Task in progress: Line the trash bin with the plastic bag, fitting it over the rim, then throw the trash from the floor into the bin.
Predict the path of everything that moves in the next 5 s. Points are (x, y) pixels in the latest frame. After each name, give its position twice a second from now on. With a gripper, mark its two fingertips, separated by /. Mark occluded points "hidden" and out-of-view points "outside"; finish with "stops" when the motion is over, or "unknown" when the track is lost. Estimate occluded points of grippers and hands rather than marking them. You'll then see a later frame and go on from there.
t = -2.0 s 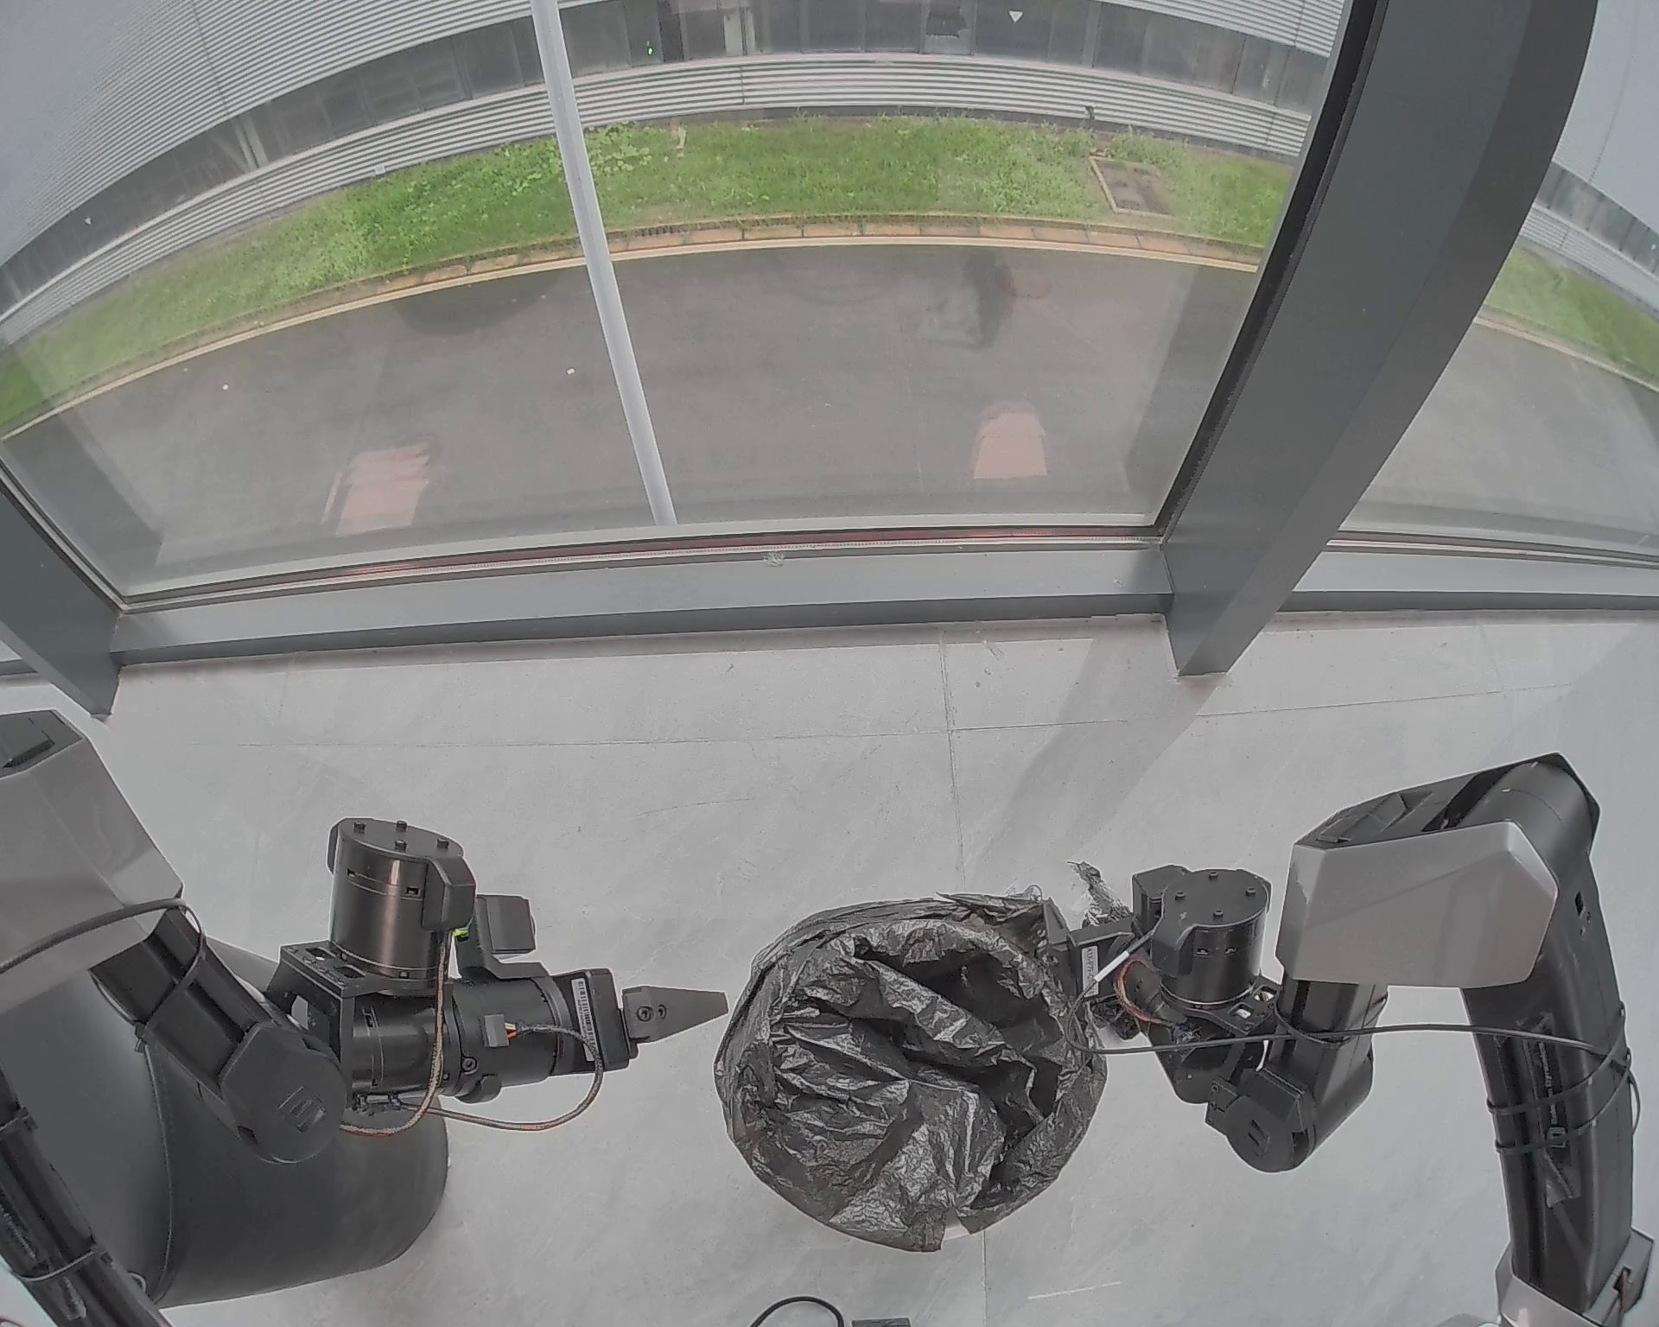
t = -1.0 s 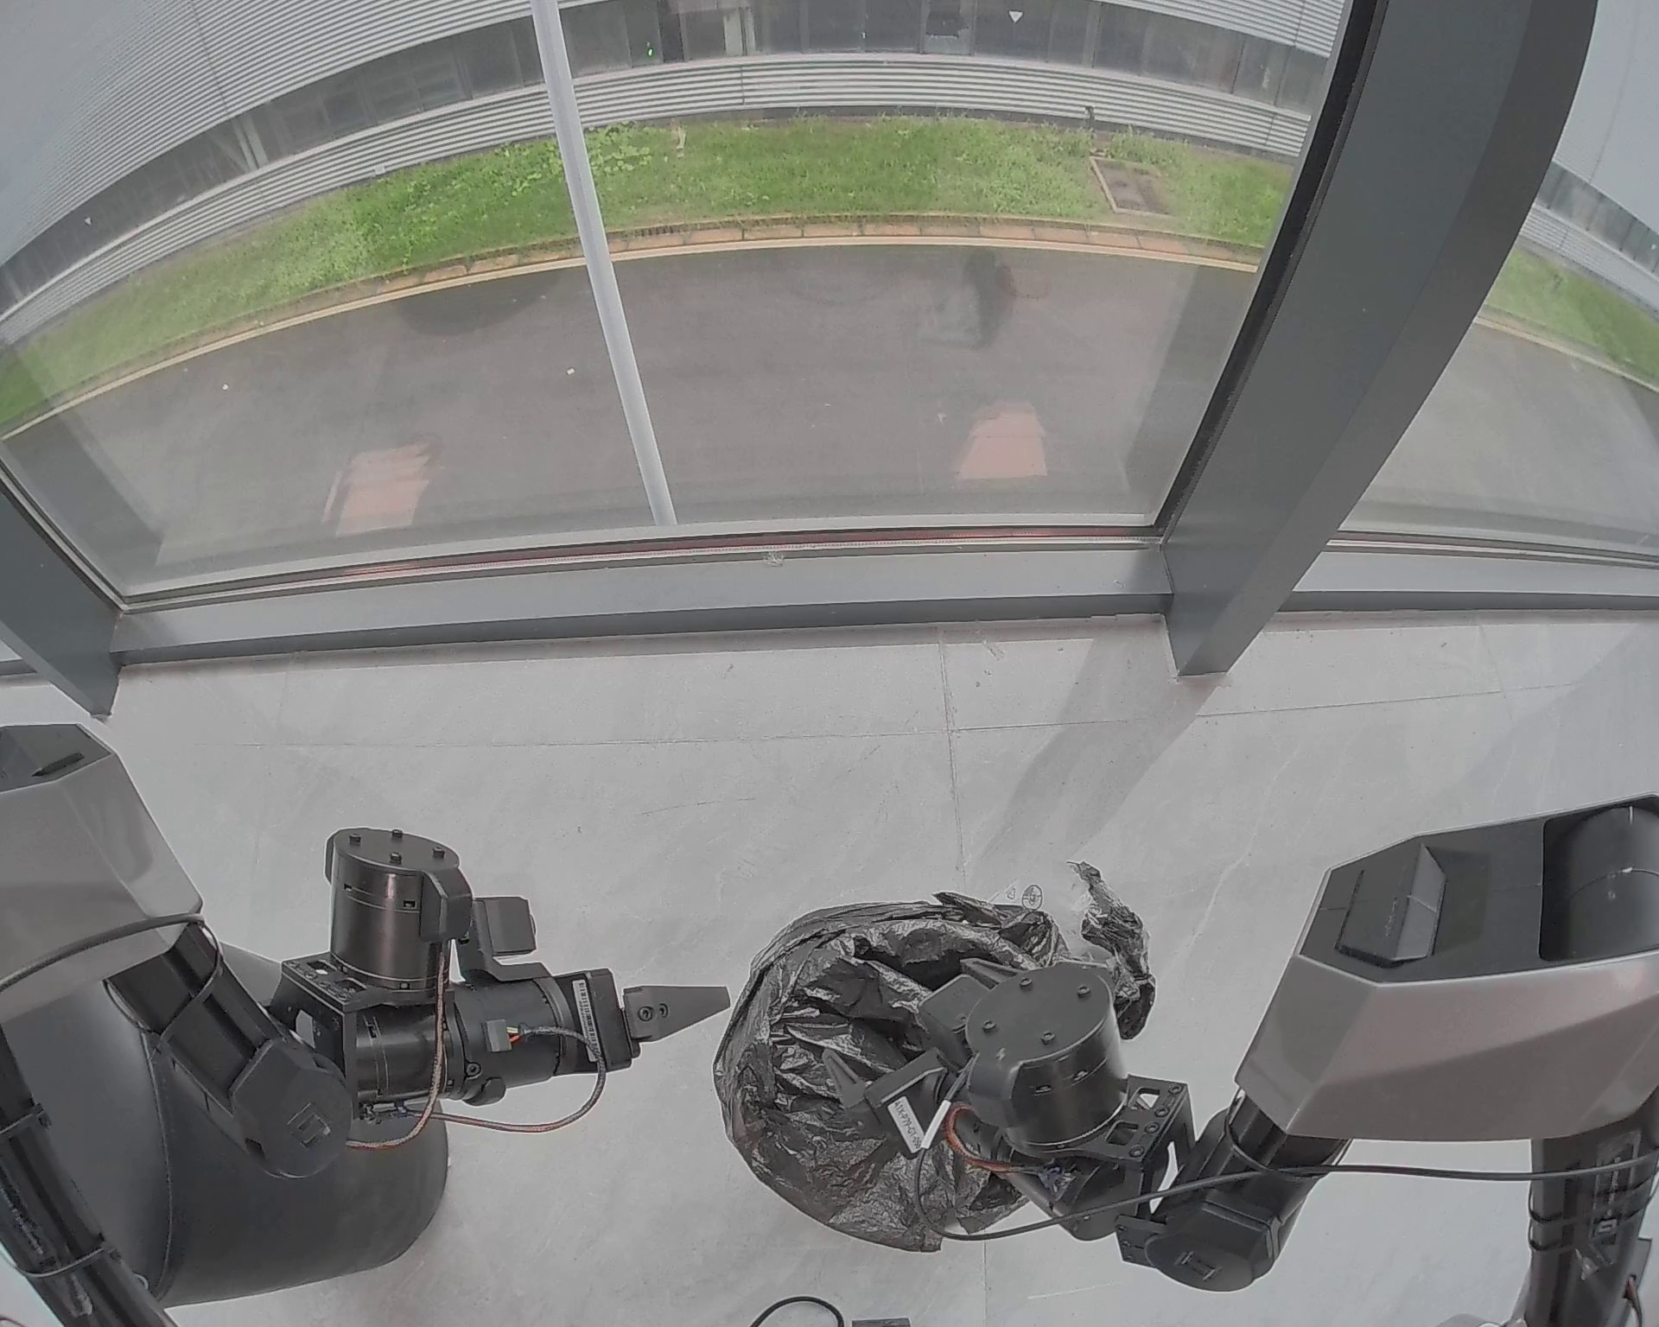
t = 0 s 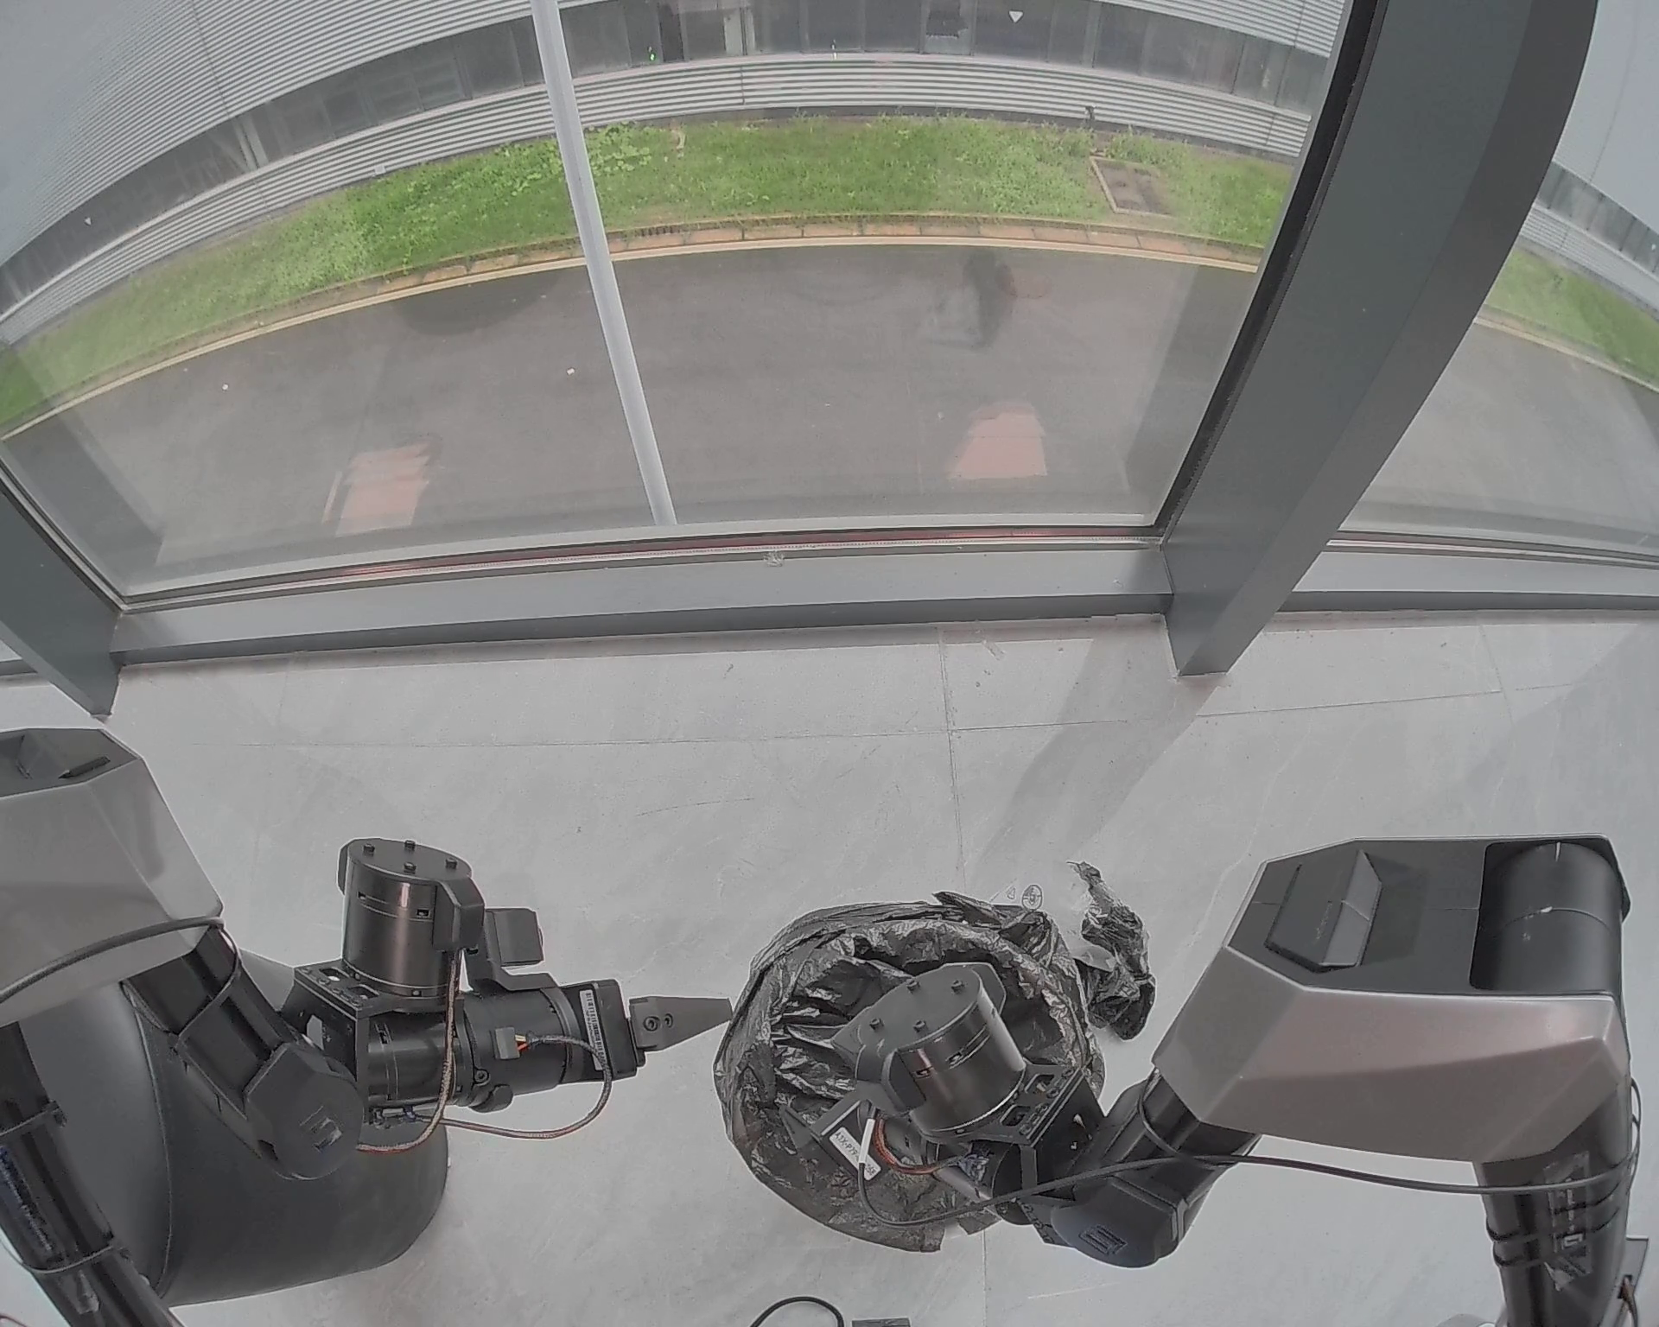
robot's left gripper: (625, 1028)/(728, 1014) (627, 1034)/(729, 1019) (628, 1037)/(730, 1023) (628, 1037)/(731, 1024) (630, 1039)/(732, 1026) (631, 1046)/(734, 1032) (640, 1037)/(741, 1027) (640, 1041)/(741, 1030) (638, 1030)/(738, 1019) (489, 924)/(615, 928) (310, 969)/(443, 994)
robot's right gripper: (792, 1104)/(899, 1012) (818, 1116)/(918, 1030) (833, 1139)/(929, 1054) (836, 1149)/(942, 1061) (903, 1171)/(1010, 1080) (939, 1184)/(1032, 1089) (938, 1191)/(1027, 1097) (914, 1182)/(1003, 1090) (896, 1138)/(1009, 1049) (1047, 1041)/(1178, 973) (1157, 935)/(1270, 892)

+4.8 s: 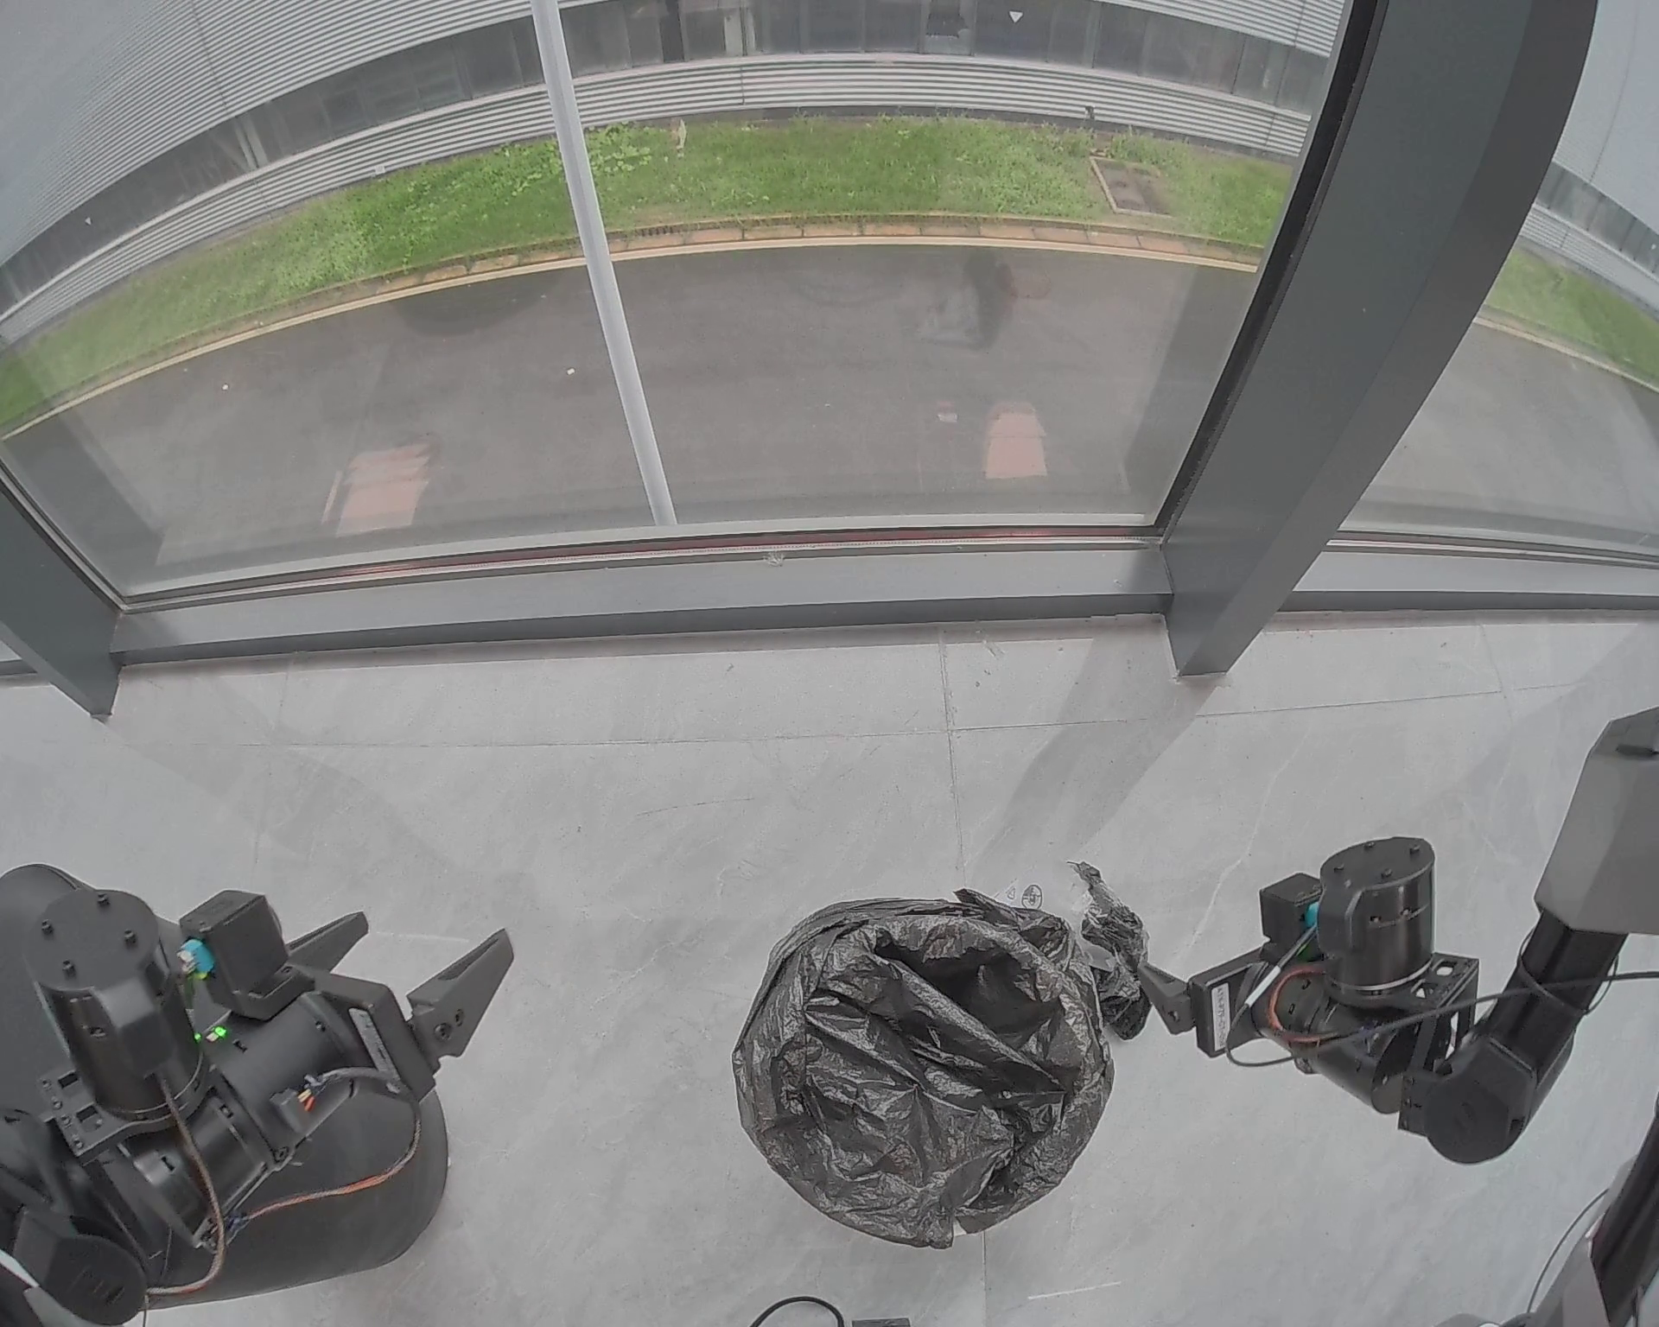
crumpled black plastic scrap: (1115, 956) (1115, 956) (1115, 956) (1115, 956) (1115, 956) (1115, 956) (1115, 956) (1115, 956) (1119, 967) (1128, 978) (1138, 983)
translucent printed plastic wrapper: (1050, 904) (1050, 904) (1050, 904) (1050, 904) (1050, 904) (1050, 904) (1050, 904) (1050, 904) (1060, 917) (1077, 928) (1090, 932)
robot's left gripper: (374, 931)/(508, 949) (216, 1051)/(340, 1091) (70, 1135)/(166, 1156) (18, 1137)/(120, 1146) (56, 1135)/(169, 1174) (79, 1132)/(195, 1189) stops
robot's right gripper: (1148, 967)/(1268, 917) (1140, 837)/(1249, 806) (1088, 764)/(1192, 743) (1071, 780)/(1172, 758) (1050, 833)/(1146, 798) (1051, 864)/(1140, 823) (1049, 878)/(1135, 836) (1048, 882)/(1133, 840) (1051, 901)/(1133, 859) (1056, 920)/(1136, 875) (1096, 899)/(1100, 897)

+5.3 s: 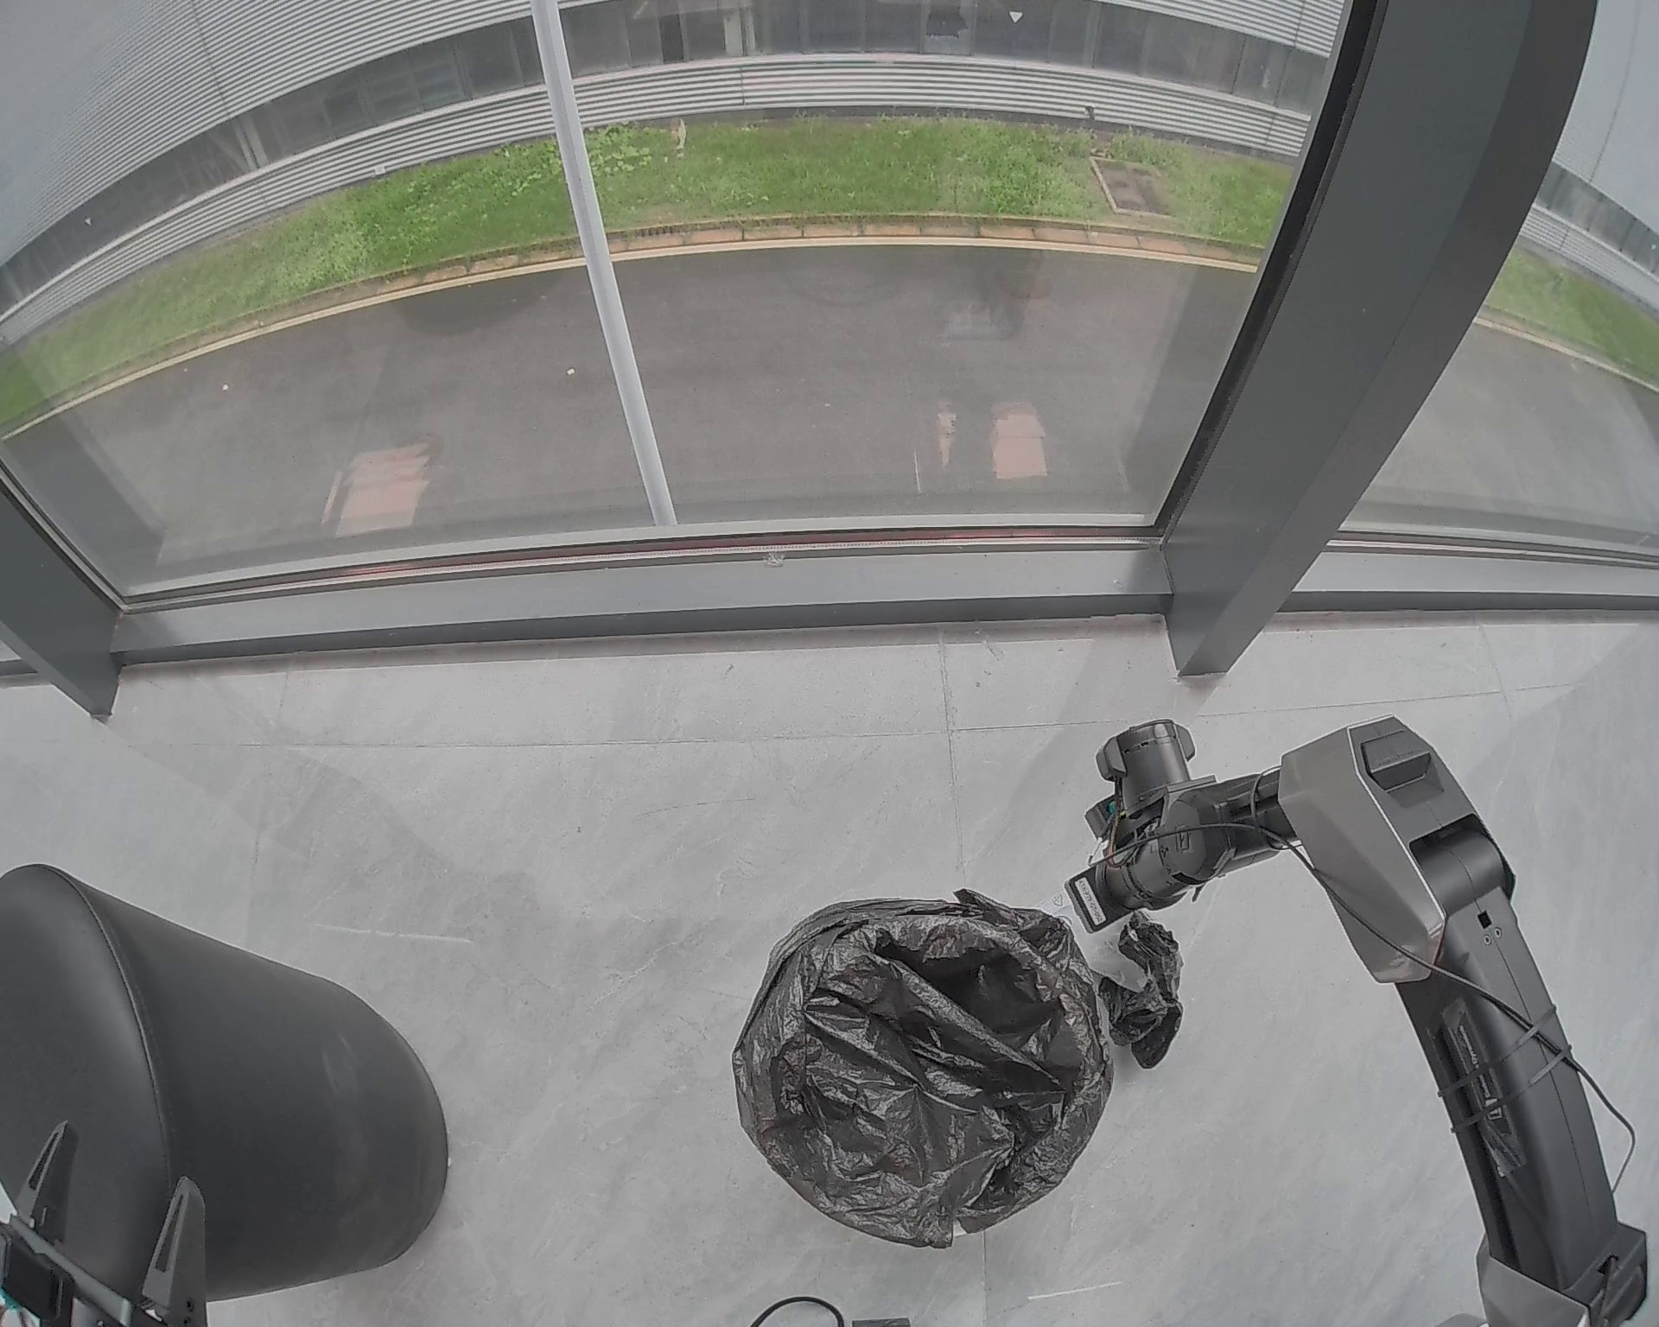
robot's right gripper: (1095, 897)/(1101, 893) (1067, 927)/(1149, 880) (1104, 1013)/(1184, 960) (1119, 1036)/(1201, 990) (1114, 1070)/(1197, 1027) (1126, 1134)/(1208, 1092) (1127, 1082)/(1211, 1042) (1135, 1036)/(1221, 995) (1134, 1002)/(1213, 950) (1118, 996)/(1187, 936) (1114, 981)/(1182, 922)

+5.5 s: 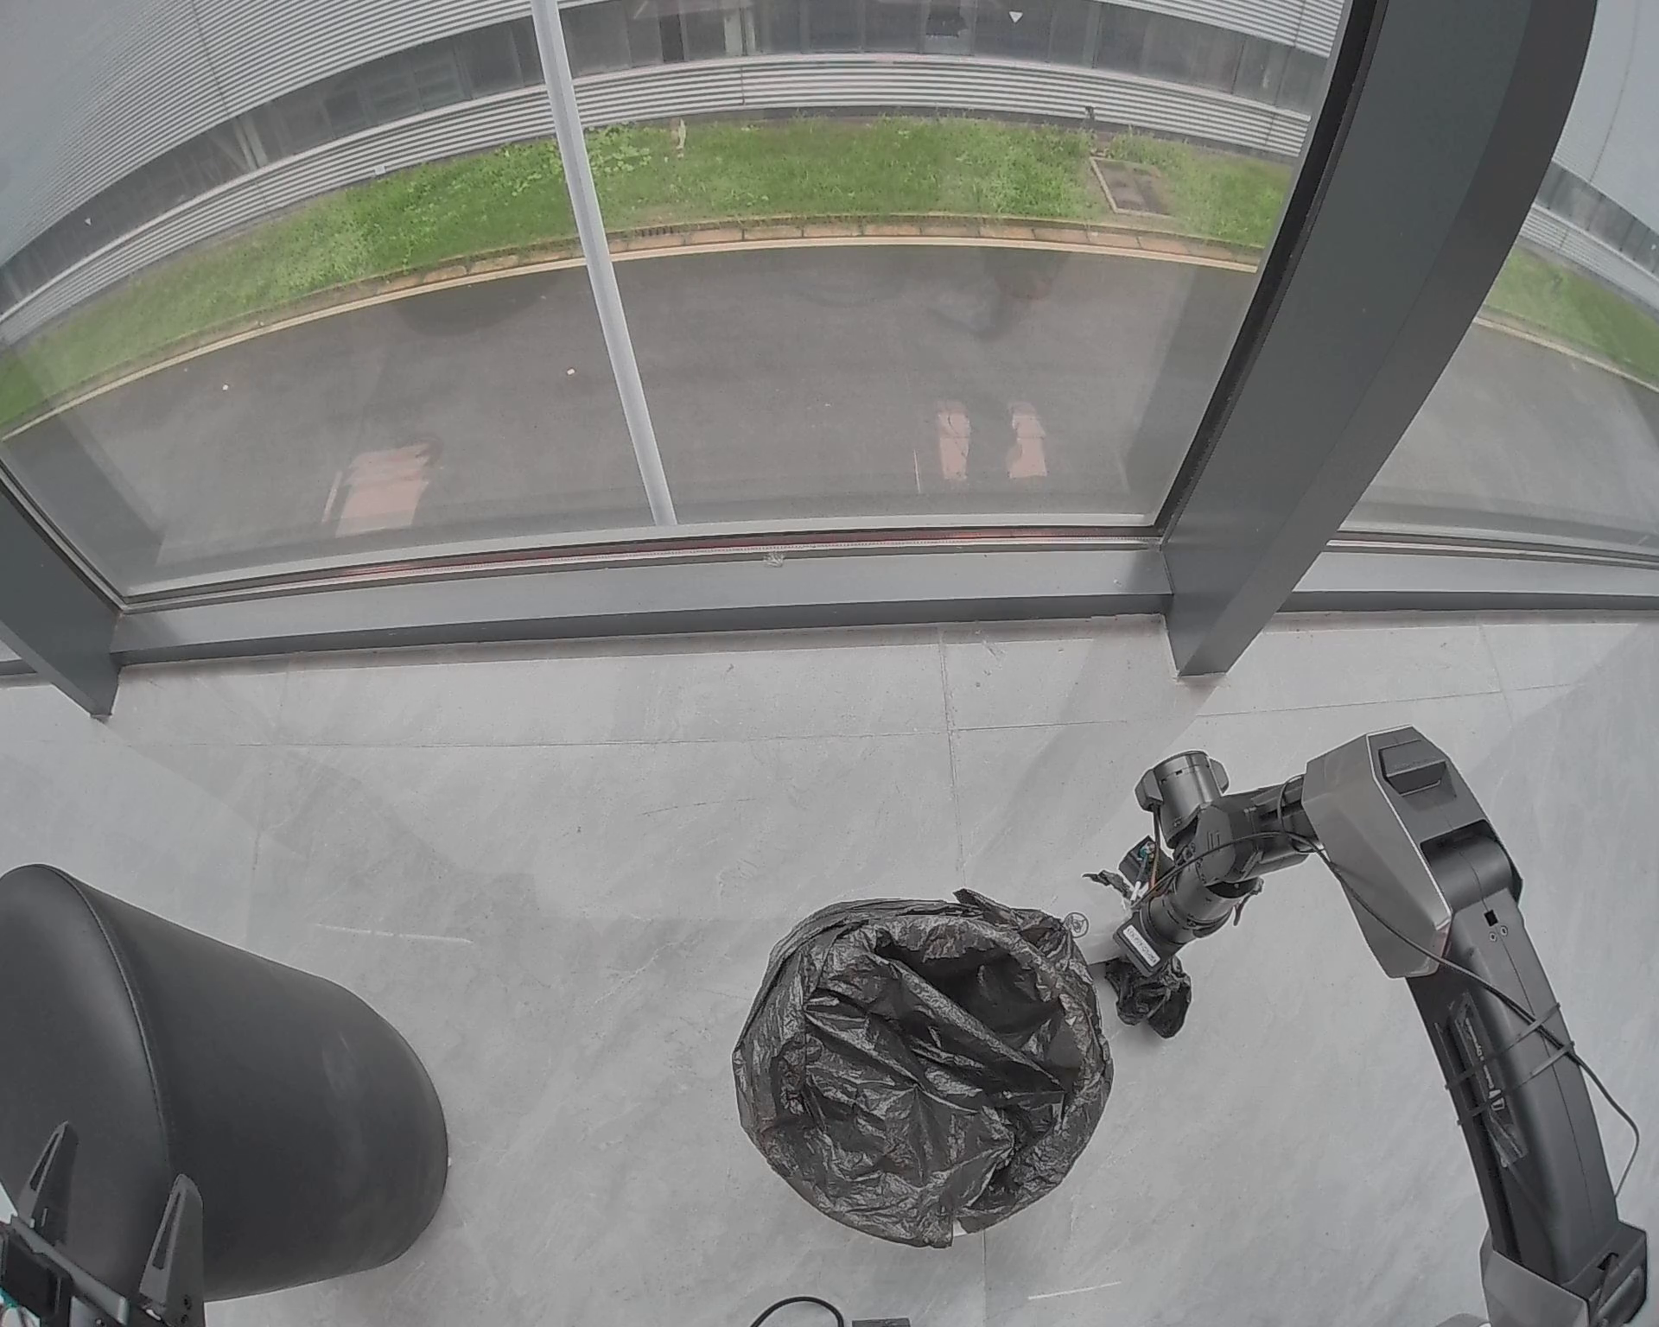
crumpled black plastic scrap: (1143, 969) (1115, 940) (1088, 910) (1059, 918) (1033, 1056) (1023, 1098) (1006, 1090) stops
translucent printed plastic wrapper: (1099, 928) (1048, 873) (997, 819) (942, 811) (881, 971) (874, 1031) (861, 1041) (865, 1047) (878, 1047) stops
robot's left gripper: (81, 1133)/(191, 1184) (80, 1133)/(190, 1183) (78, 1132)/(186, 1180) (72, 1132)/(177, 1173) (70, 1131)/(171, 1169) (74, 1136)/(157, 1158) (78, 1140)/(146, 1149) (77, 1139)/(146, 1149) (75, 1136)/(157, 1158) (50, 1129)/(154, 1158) (85, 1130)/(203, 1194)
robot's right gripper: (1143, 947)/(1147, 943) (1155, 893)/(1161, 888) (1138, 800)/(1144, 796) (1038, 839)/(1046, 833) (1026, 1010)/(1034, 1002) (994, 1042)/(1001, 1034) (984, 1058)/(992, 1051) (918, 1110)/(1017, 1010) (847, 1071)/(951, 971) (801, 1069)/(902, 961) (797, 1065)/(892, 953)

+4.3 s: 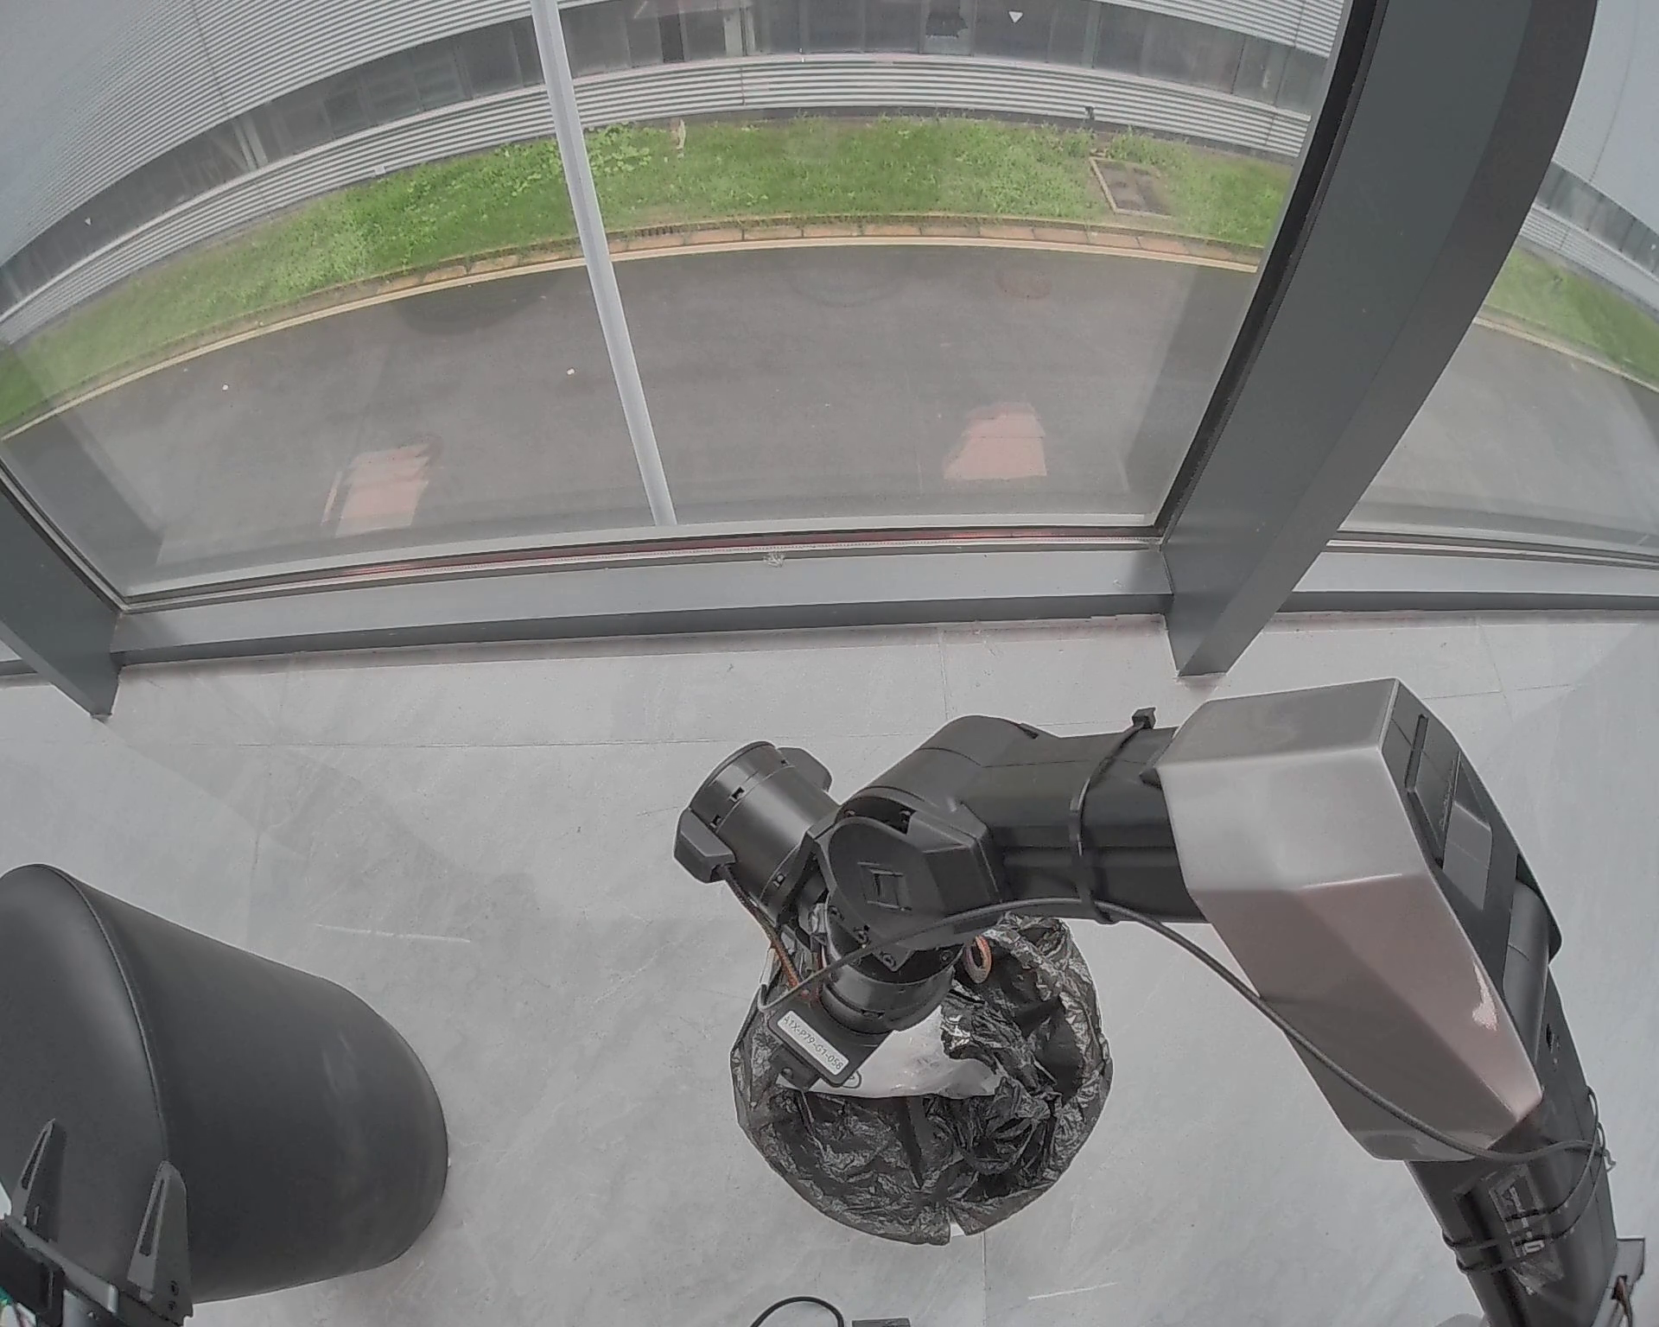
translucent printed plastic wrapper: (881, 1047) (881, 1047) (881, 1047) (881, 1047) (883, 1051) (888, 1055) (896, 1058) (903, 1062) stops
robot's left gripper: (68, 1129)/(173, 1170) (77, 1133)/(189, 1183) (84, 1130)/(202, 1194) stops
robot's right gripper: (807, 1065)/(909, 960) (800, 1069)/(901, 961) (822, 1028)/(870, 969) (848, 987)/(852, 981) (878, 1021)/(882, 1016) (869, 1052)/(872, 1047) (882, 1048)/(885, 1044) (892, 1058)/(895, 1054) (888, 1070)/(891, 1067) (906, 1083)/(909, 1079) (907, 1079)/(910, 1075)

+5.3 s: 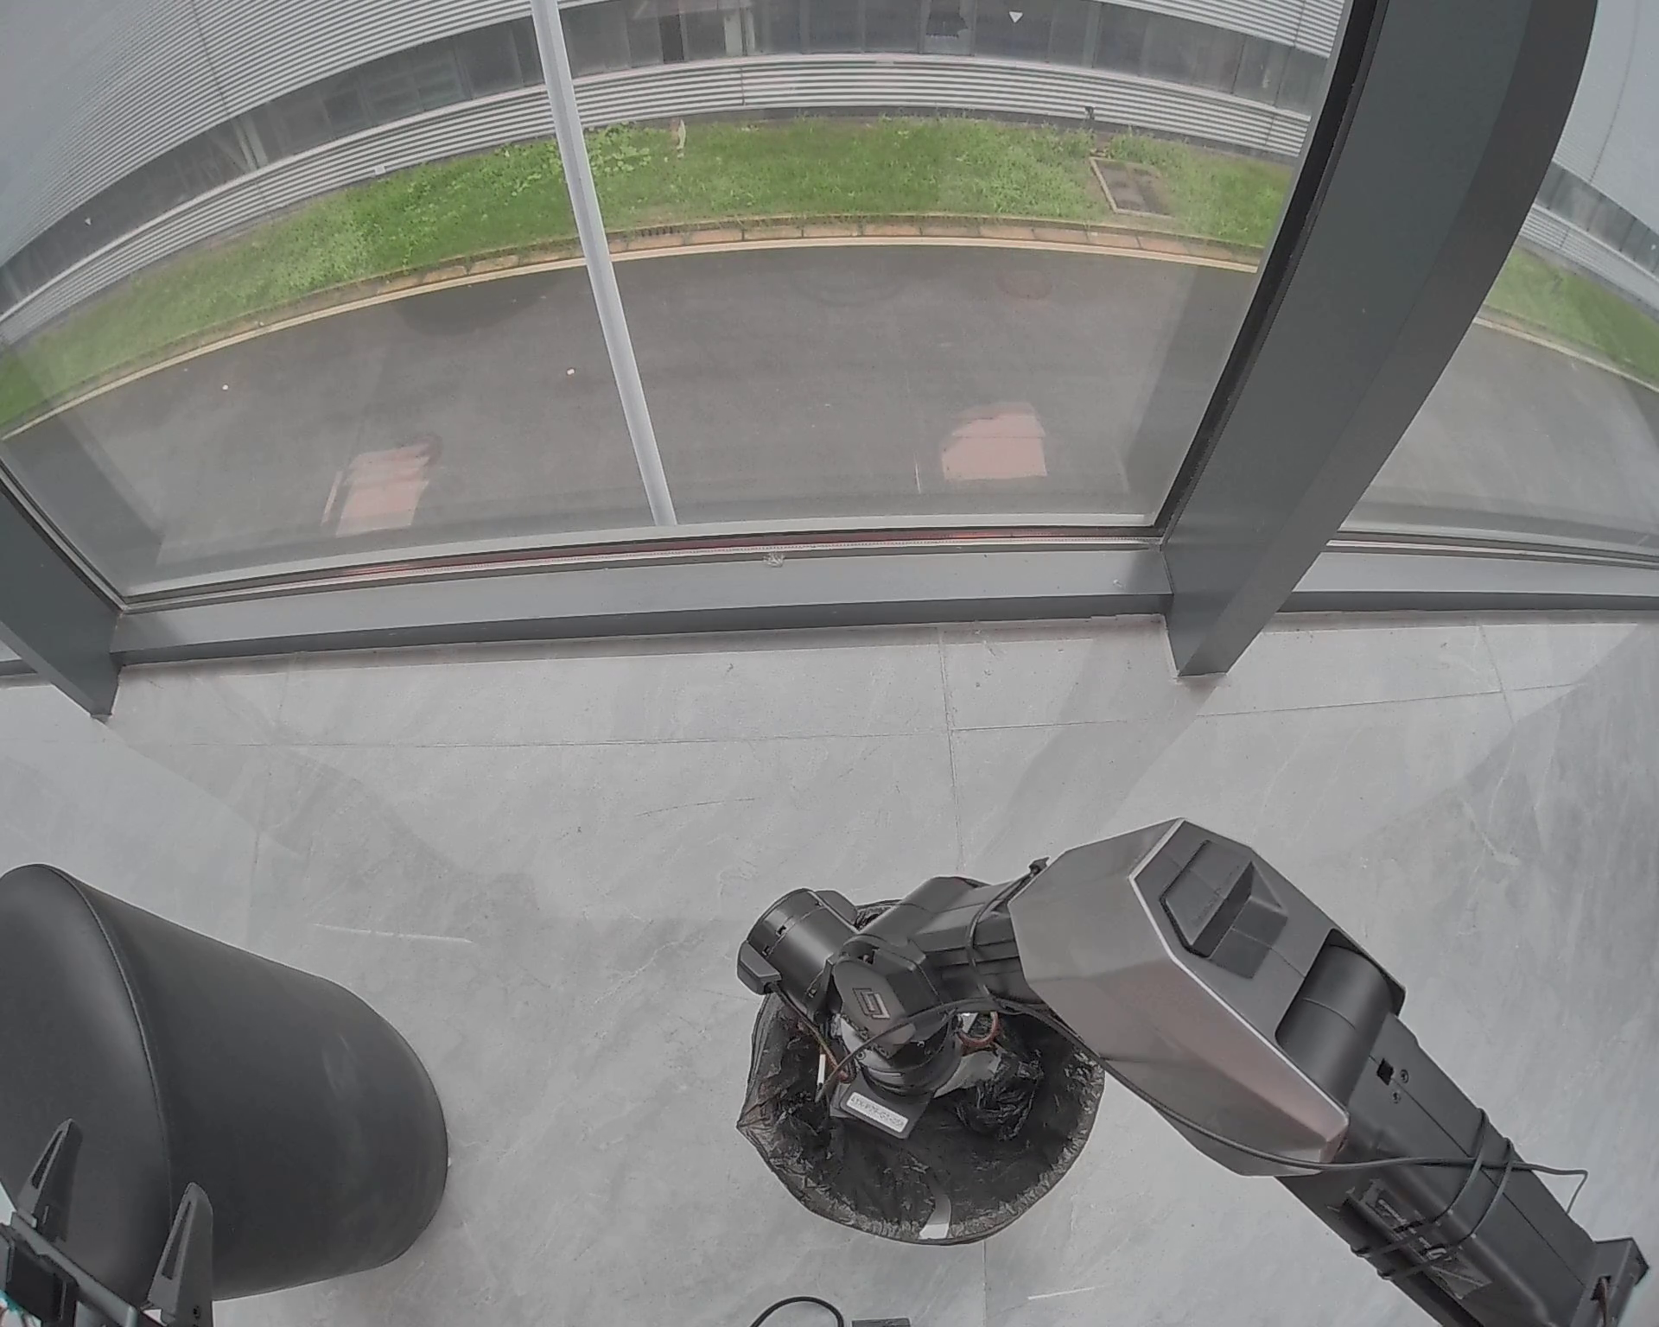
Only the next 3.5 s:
robot's right gripper: (917, 1072)/(920, 1068) (953, 1001)/(955, 996) (1077, 841)/(1080, 833) (1316, 621)/(1320, 611) outside outside stops

